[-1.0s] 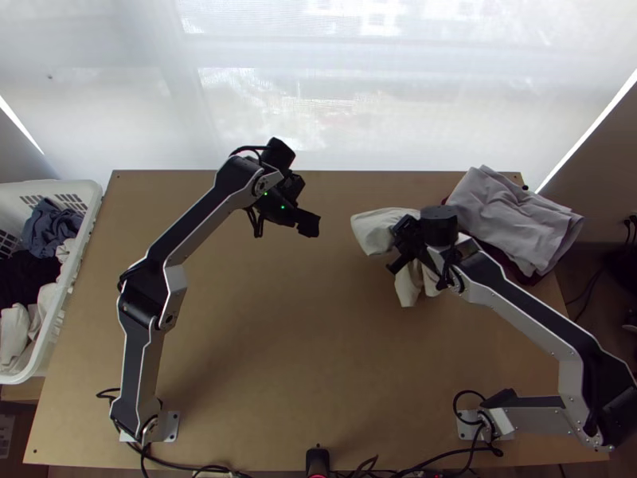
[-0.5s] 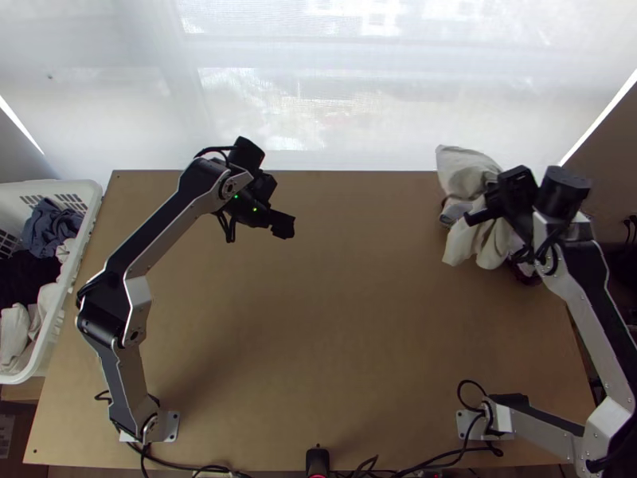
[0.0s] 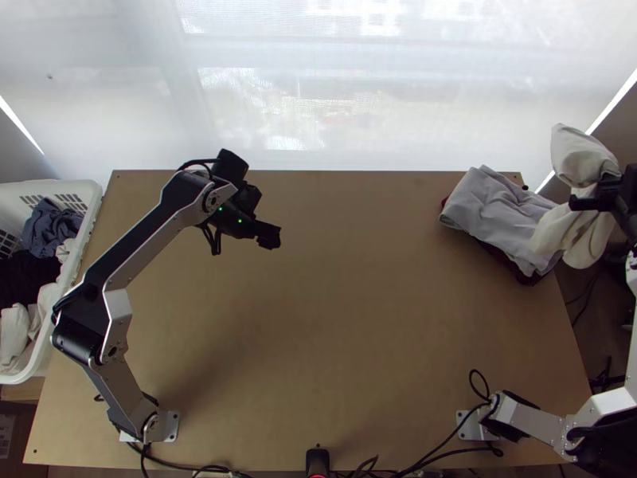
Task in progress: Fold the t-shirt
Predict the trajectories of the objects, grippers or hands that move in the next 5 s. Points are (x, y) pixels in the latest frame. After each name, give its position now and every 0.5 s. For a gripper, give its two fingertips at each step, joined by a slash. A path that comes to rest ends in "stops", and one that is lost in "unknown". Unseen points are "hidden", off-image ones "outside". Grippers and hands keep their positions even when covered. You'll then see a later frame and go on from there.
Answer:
cream t-shirt: (580, 198) (554, 224) (530, 219) (524, 224) stops
robot's left gripper: (253, 238)/(280, 247) (244, 241)/(272, 250) (228, 242)/(256, 249) (226, 243)/(255, 249) (229, 245)/(257, 251) (226, 250)/(255, 256) (220, 254)/(249, 260) (207, 249)/(237, 258) (154, 257)/(193, 269) (127, 293)/(167, 297) (116, 312)/(153, 305)
robot's right gripper: (598, 166)/(604, 165) (570, 193)/(575, 192) (506, 188)/(511, 187) (486, 219)/(513, 215) (504, 188)/(543, 183) (487, 209)/(520, 207) (486, 224)/(518, 220) (500, 189)/(541, 184) (483, 248)/(530, 242) (500, 287)/(546, 293) (493, 289)/(531, 300)

